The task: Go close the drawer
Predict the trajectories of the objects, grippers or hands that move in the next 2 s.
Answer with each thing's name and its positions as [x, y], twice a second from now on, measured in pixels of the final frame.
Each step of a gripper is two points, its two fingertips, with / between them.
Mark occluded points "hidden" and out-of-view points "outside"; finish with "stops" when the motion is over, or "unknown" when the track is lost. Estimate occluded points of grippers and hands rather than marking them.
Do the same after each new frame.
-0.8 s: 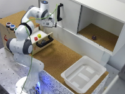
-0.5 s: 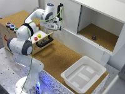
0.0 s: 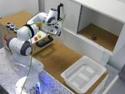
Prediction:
gripper: [55, 36]/[48, 34] [51, 38]/[45, 35] [52, 41]/[47, 38] [52, 43]/[46, 40] [51, 44]/[46, 40]

